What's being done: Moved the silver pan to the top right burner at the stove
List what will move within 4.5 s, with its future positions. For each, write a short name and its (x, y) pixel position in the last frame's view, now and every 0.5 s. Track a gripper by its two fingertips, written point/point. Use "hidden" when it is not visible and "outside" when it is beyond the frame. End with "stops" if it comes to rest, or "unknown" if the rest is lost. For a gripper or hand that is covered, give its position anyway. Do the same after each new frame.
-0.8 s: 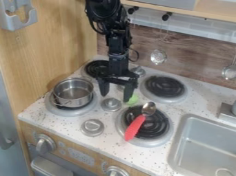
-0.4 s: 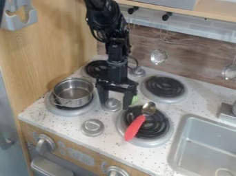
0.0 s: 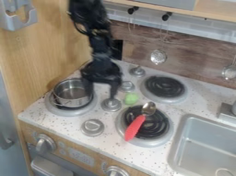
silver pan: (73, 93) (73, 93) (72, 93) (74, 95) (106, 94) (131, 90) (148, 85) (161, 81) (162, 83) (163, 85)
black robot gripper: (90, 96)/(112, 100) (76, 89)/(98, 92) (77, 94)/(93, 98) (88, 98)/(96, 103) (122, 97)/(127, 100) (147, 95)/(151, 98) (162, 92)/(166, 95) (173, 89)/(179, 93) (168, 88)/(181, 93) (164, 87)/(183, 94)

